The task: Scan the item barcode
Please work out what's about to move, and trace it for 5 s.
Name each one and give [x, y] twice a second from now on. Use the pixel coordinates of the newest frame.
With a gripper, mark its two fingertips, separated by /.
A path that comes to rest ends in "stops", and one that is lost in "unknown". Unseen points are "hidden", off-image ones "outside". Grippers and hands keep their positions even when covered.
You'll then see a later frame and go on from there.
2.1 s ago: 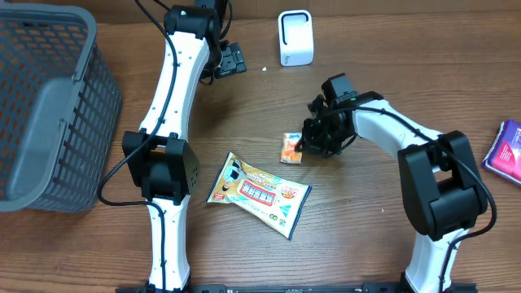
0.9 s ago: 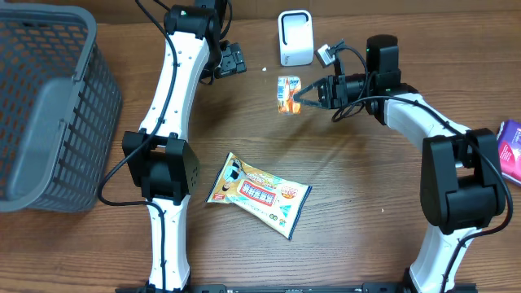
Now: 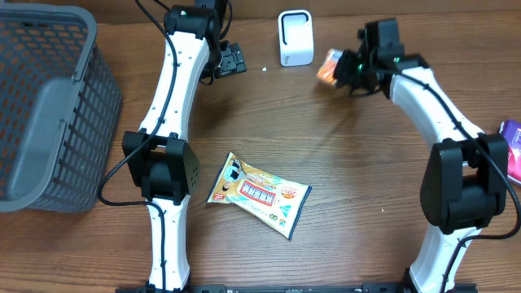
small orange packet: [331, 67] [370, 8] [313, 2] hidden hidden hidden hidden hidden hidden [510, 107] [510, 107]
robot's right gripper: [343, 66]/[343, 66] [375, 24]/[375, 24] [324, 1]/[324, 1] [314, 20]/[314, 20] [303, 24]/[303, 24] [349, 21]/[349, 21] [500, 60]/[500, 60] outside outside [473, 53]/[486, 83] [333, 103]/[360, 106]

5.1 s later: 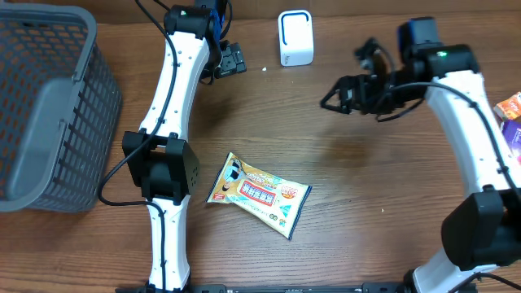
robot's left gripper: [198, 83]/[234, 71] [208, 108]/[241, 98] [191, 96]/[233, 86] [179, 176]/[225, 163] [212, 206]/[248, 187] [224, 206]/[249, 187] [238, 173]/[244, 171] [224, 151]/[259, 146] [198, 182]/[233, 167] [190, 183]/[224, 166] [189, 183]/[223, 165]
robot's right gripper: [321, 106]/[349, 106] [314, 106]/[342, 103] [313, 96]/[340, 90] [315, 96]/[343, 89] [315, 94]/[343, 88] [315, 96]/[344, 89] [315, 101]/[344, 95] [313, 109]/[341, 107] [276, 138]/[302, 141] [262, 154]/[288, 159] [277, 158]/[277, 158]

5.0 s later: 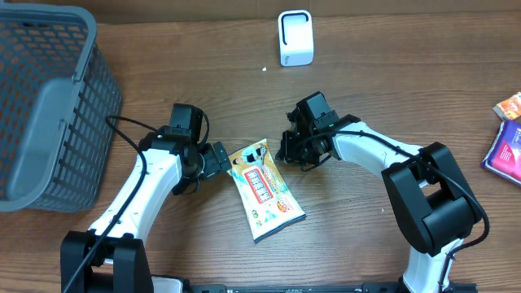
pale yellow printed pouch: [264, 190] [265, 190] [267, 190] [264, 190] [261, 188] [265, 182] [271, 172] [267, 170] [263, 171] [256, 176] [249, 188]
robot's left gripper: [189, 183]/[223, 165] [207, 183]/[239, 165] [246, 175]/[255, 169] [243, 164]/[250, 161] [239, 166]/[246, 163] [228, 172]/[241, 165] [216, 176]/[248, 162] [217, 171]/[248, 157] [223, 171]/[255, 159] [188, 166]/[224, 152] [166, 132]/[206, 119]
robot's right gripper: [277, 158]/[277, 158] [276, 152]/[293, 159] [281, 153]/[298, 160] [273, 147]/[296, 154] [255, 155]/[276, 159] [268, 158]/[268, 158] [289, 145]/[289, 145] [283, 141]/[283, 141] [256, 142]/[256, 142] [254, 144]/[254, 144] [236, 158]/[240, 159]

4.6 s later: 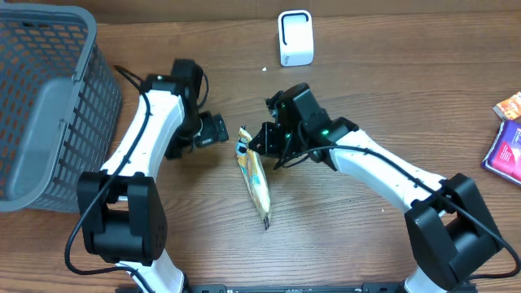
pale yellow printed pouch: [254, 177] [247, 191] [241, 202] [241, 203] [242, 202] [242, 199] [243, 196] [245, 191] [246, 190] [251, 185] [257, 167]
robot's left gripper: [183, 156]/[220, 143] [164, 126]/[205, 112] [161, 123]/[202, 109] [161, 123]/[202, 109] [170, 134]/[210, 120] [226, 175]/[226, 175] [245, 182]/[245, 182] [243, 142]/[243, 141] [234, 160]/[234, 160] [245, 198]/[245, 198] [251, 175]/[252, 175]
robot's right gripper: [251, 147]/[251, 147] [231, 165]/[237, 165] [235, 160]/[265, 161] [239, 166]/[261, 166] [255, 159]/[271, 161] [302, 142]/[309, 144] [306, 141]/[313, 144] [305, 143]/[310, 145] stops

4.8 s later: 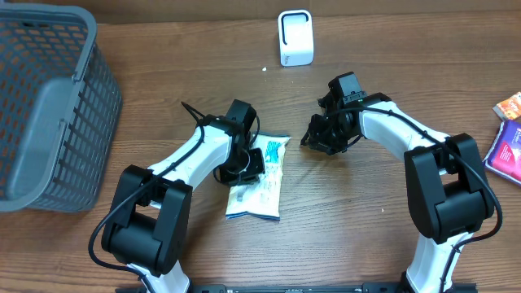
pale yellow printed pouch: [258, 176] [255, 154] [252, 142] [252, 142] [254, 140] [259, 138] [261, 137] stops
robot's left gripper: [254, 182]/[255, 182] [239, 145]/[240, 145] [232, 135]/[237, 133] [196, 138]/[232, 124] [188, 145]/[224, 131] [210, 145]/[228, 139] [234, 158]/[236, 157] [203, 140]/[203, 140] [261, 136]/[262, 136] [250, 148]/[250, 148] [213, 145]/[213, 145]
robot's right gripper: [303, 144]/[309, 146] [304, 147]/[310, 149] [299, 116]/[299, 116] [265, 111]/[266, 111] [267, 126]/[267, 126] [268, 118]/[270, 118] [281, 130]/[281, 130] [296, 125]/[298, 125] [279, 123]/[282, 123] [288, 129]/[288, 129] [301, 139]/[301, 139]

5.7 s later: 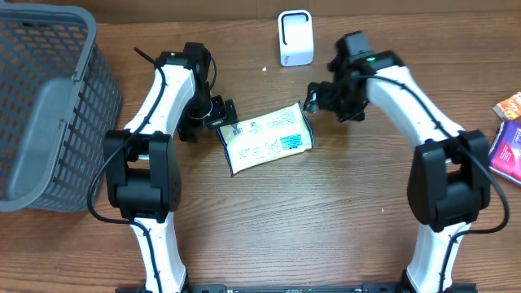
pale yellow printed pouch: [266, 138] [267, 138] [266, 138] [265, 137] [265, 137] [264, 139] [264, 139] [262, 140] [261, 140] [296, 119] [339, 101]
robot's left gripper: [198, 141]/[233, 129] [208, 154]/[231, 144] [205, 154]/[228, 145] [202, 155]/[225, 147] [202, 154]/[225, 147] [202, 154]/[225, 146] [192, 131]/[226, 122] [182, 131]/[216, 118] [175, 134]/[210, 119] stops
robot's right gripper: [305, 109]/[337, 115] [293, 121]/[314, 122] [323, 128]/[325, 129] [312, 117]/[327, 121] [291, 126]/[304, 129] [316, 136]/[316, 136] [314, 117]/[334, 123] [285, 120]/[310, 120] [297, 128]/[297, 128] [333, 108]/[333, 108] [363, 86]/[363, 86]

